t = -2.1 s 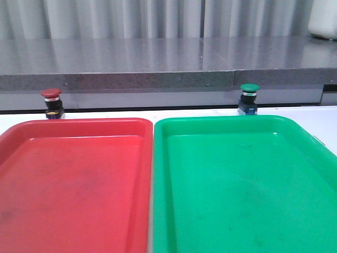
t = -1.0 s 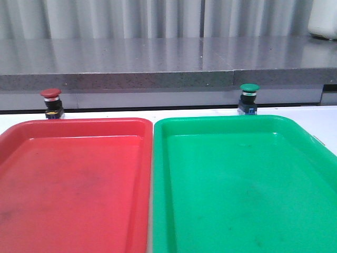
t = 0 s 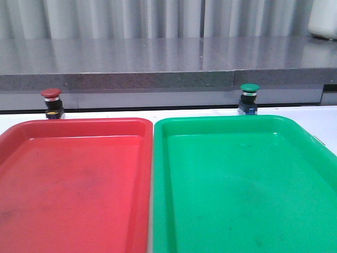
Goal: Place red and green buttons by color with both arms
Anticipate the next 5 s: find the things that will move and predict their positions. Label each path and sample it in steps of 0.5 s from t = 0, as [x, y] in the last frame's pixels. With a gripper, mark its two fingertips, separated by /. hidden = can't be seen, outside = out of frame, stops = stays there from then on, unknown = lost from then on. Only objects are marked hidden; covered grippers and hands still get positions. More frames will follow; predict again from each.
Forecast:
red push button: [53, 105] [53, 105] [53, 105] [53, 105] [53, 105] [49, 101] [43, 95] [37, 122] [32, 158] [28, 159] [27, 159]
left gripper: outside outside [0, 36]/[3, 36] [13, 64]/[41, 64] [30, 96]/[69, 95] [31, 99]/[66, 99] [26, 90]/[54, 90] [20, 116]/[57, 115] [14, 145]/[62, 144] [4, 57]/[26, 55] outside

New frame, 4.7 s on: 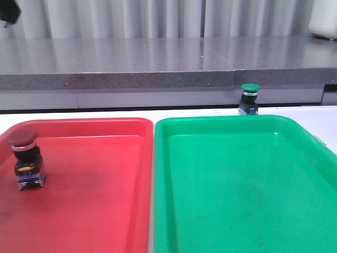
green push button: [249, 101] [249, 101] [249, 101] [249, 101] [249, 101] [249, 101] [249, 101] [251, 89] [258, 73] [254, 104] [249, 134]
right gripper: outside outside outside outside outside [255, 76]/[295, 68] [233, 98]/[264, 91] [242, 87]/[259, 81] [246, 68]/[270, 62] [234, 74]/[266, 67] [221, 80]/[262, 73]

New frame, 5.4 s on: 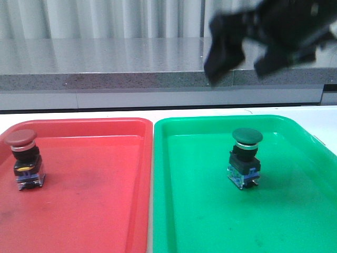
right gripper: [212, 84]/[259, 77] [245, 23]/[267, 16] outside outside outside outside outside outside outside outside outside

